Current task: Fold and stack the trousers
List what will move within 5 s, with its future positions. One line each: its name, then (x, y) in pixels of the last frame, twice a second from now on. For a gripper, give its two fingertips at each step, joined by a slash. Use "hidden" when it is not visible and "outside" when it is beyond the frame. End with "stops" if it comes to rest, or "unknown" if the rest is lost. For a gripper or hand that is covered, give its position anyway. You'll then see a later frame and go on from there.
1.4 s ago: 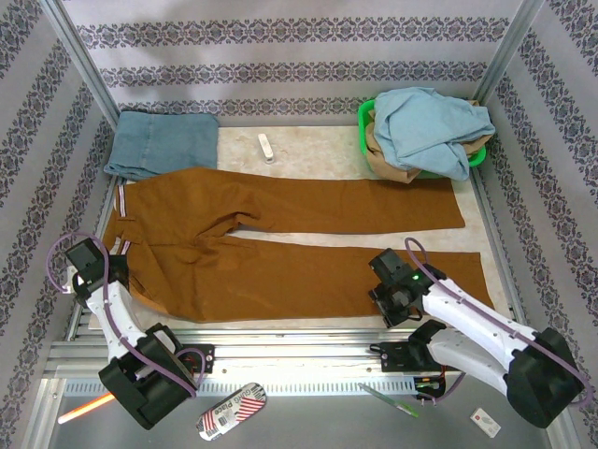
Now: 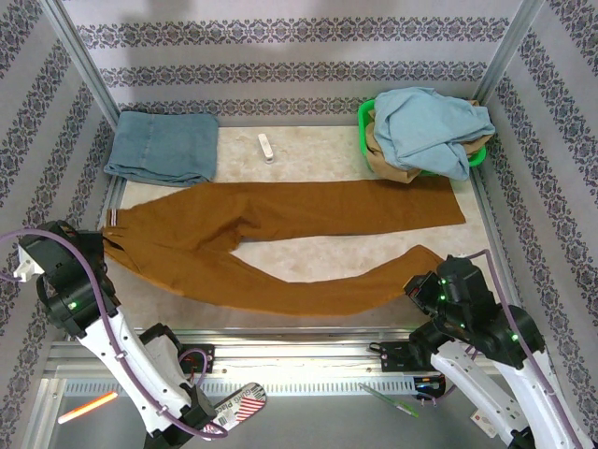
brown trousers: (271, 239) (268, 235) (264, 231) (262, 227) (263, 224) (262, 224) (262, 227) (263, 239) stops
robot's left gripper: (85, 240)/(85, 240) (89, 233)/(89, 233) (90, 201)/(90, 201) (104, 192)/(104, 192) (108, 198)/(112, 185) (156, 196)/(165, 180) (188, 249)/(197, 238) (182, 265)/(190, 255) (192, 248)/(201, 238) (213, 248)/(223, 238) (213, 246)/(223, 236)
robot's right gripper: (408, 285)/(408, 285) (395, 250)/(395, 250) (379, 197)/(379, 197) (368, 187)/(368, 187) (366, 177)/(374, 181) (345, 175)/(355, 177) (325, 214)/(325, 214) (337, 239)/(337, 239) (348, 232)/(363, 235) (376, 276)/(393, 281) (399, 266)/(399, 266)

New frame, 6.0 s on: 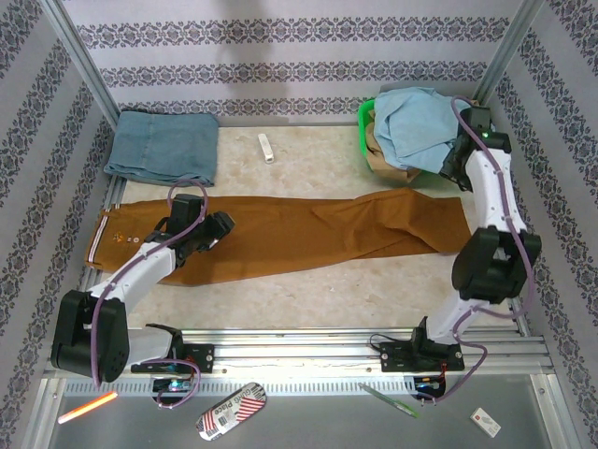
brown trousers: (263, 238) (263, 238) (252, 240) (245, 249) (239, 255) (240, 255) (243, 254) stops
robot's left gripper: (221, 233)/(231, 224) (227, 234)/(238, 225) (210, 223)/(218, 213) (192, 242)/(199, 231) (196, 240)/(203, 228) (196, 240)/(203, 227) (197, 239)/(204, 227) (198, 240)/(205, 227) (221, 235)/(231, 222) (223, 240)/(232, 227) (225, 240)/(235, 228)
robot's right gripper: (453, 176)/(470, 185) (373, 241)/(388, 248) (371, 239)/(386, 247) (399, 237)/(414, 250) (415, 245)/(425, 267) (427, 245)/(428, 246) (447, 213)/(447, 214) (443, 239)/(451, 258) (439, 227)/(448, 252) (443, 241)/(445, 249) (448, 210)/(449, 210)

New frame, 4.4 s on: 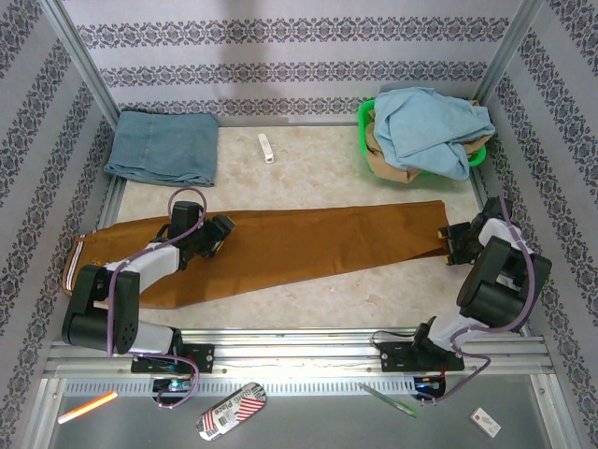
brown trousers: (243, 254) (245, 252) (246, 251) (245, 252) (245, 252) (241, 252) (231, 253) stops
robot's left gripper: (223, 240)/(232, 227) (225, 241)/(235, 228) (227, 240)/(236, 228) (226, 238)/(235, 226) (226, 242)/(236, 230) (290, 258)/(304, 252) (237, 258)/(249, 250) (226, 263)/(239, 255) stops
robot's right gripper: (441, 238)/(445, 255) (451, 215)/(451, 216) (452, 205)/(453, 205) (454, 238)/(467, 259) (434, 210)/(448, 222) (415, 209)/(431, 222) (417, 211)/(431, 221) (402, 231)/(419, 239) (412, 244)/(413, 245) (408, 240)/(422, 246) (415, 235)/(415, 235)

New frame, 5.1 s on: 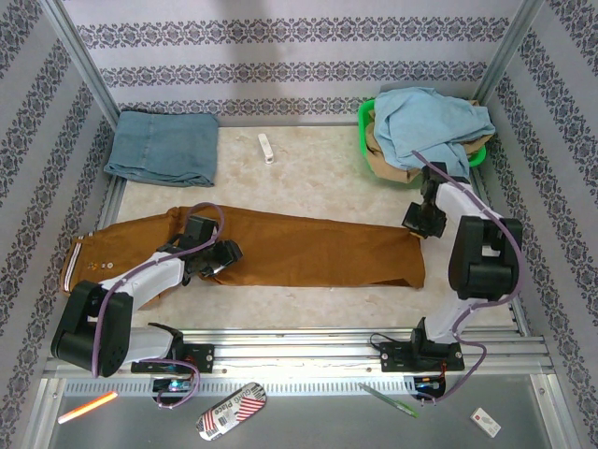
brown trousers: (230, 254) (233, 252) (233, 253) (235, 253) (244, 255) (256, 256) (262, 251) (266, 240) (266, 234) (255, 241) (245, 247)
robot's left gripper: (225, 263)/(238, 255) (226, 263)/(239, 255) (225, 261)/(242, 249) (241, 250)/(257, 240) (290, 261)/(306, 254) (266, 238)/(287, 230) (193, 274)/(212, 259) (209, 243)/(228, 232) (265, 221)/(287, 217) (258, 239)/(278, 234) (214, 243)/(232, 233)
robot's right gripper: (416, 234)/(417, 234) (423, 217)/(423, 217) (410, 221)/(431, 229) (331, 241)/(331, 241) (368, 245)/(369, 245) (371, 227)/(372, 228) (357, 226)/(358, 227) (382, 230)/(383, 230) (385, 232)/(387, 233) (394, 229)/(398, 232) (406, 226)/(428, 240)

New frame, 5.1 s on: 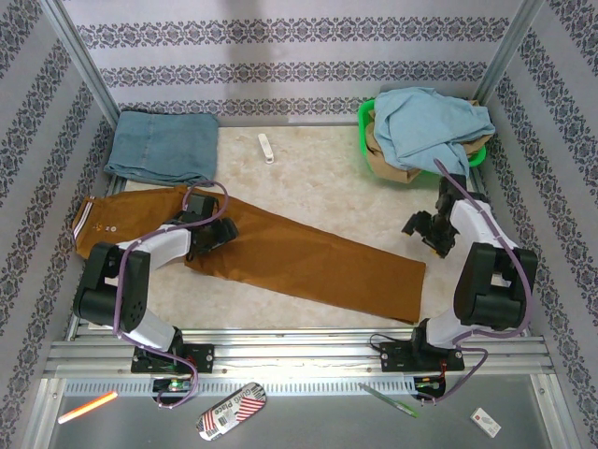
brown trousers: (243, 248) (242, 248) (241, 247) (242, 244) (246, 241) (259, 246) (257, 248) (252, 247) (247, 246) stops
robot's left gripper: (213, 242)/(231, 232) (216, 240)/(233, 230) (217, 237)/(235, 226) (218, 238)/(235, 228) (251, 245)/(269, 238) (301, 262)/(321, 258) (233, 235)/(255, 226) (226, 258)/(248, 250) (226, 257)/(248, 249) (221, 256)/(244, 247) (209, 230)/(232, 222)
robot's right gripper: (408, 235)/(429, 250) (402, 268)/(422, 288) (399, 280)/(416, 295) (399, 279)/(399, 280) (389, 248)/(390, 249) (374, 223)/(374, 224) (344, 215)/(345, 216) (301, 220)/(301, 220) (276, 220)/(277, 220) (254, 214)/(272, 225) (323, 210)/(334, 217)

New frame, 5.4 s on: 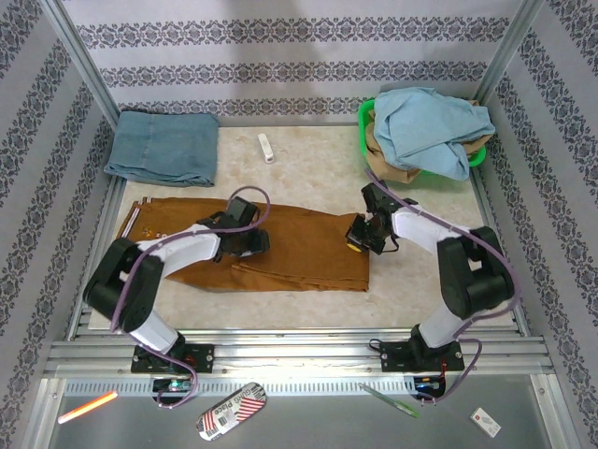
brown trousers: (246, 246) (248, 247) (257, 253) (261, 256) (264, 258) (265, 258) (276, 254) (315, 241) (317, 239) (317, 247) (309, 252)
robot's left gripper: (252, 246)/(265, 244) (254, 247)/(264, 245) (267, 258)/(279, 255) (265, 259)/(277, 255) (269, 262)/(286, 257) (220, 232)/(239, 221) (176, 250)/(195, 233) (170, 245)/(190, 228) (211, 270)/(225, 261) (244, 274)/(258, 267) (243, 277)/(256, 270)
robot's right gripper: (351, 245)/(351, 245) (367, 236)/(368, 236) (375, 224)/(375, 224) (377, 233)/(377, 233) (382, 220)/(396, 232) (378, 261)/(389, 270) (394, 247)/(394, 247) (427, 215)/(427, 215) (383, 186)/(384, 186) (304, 215)/(305, 215) (270, 251)/(270, 251)

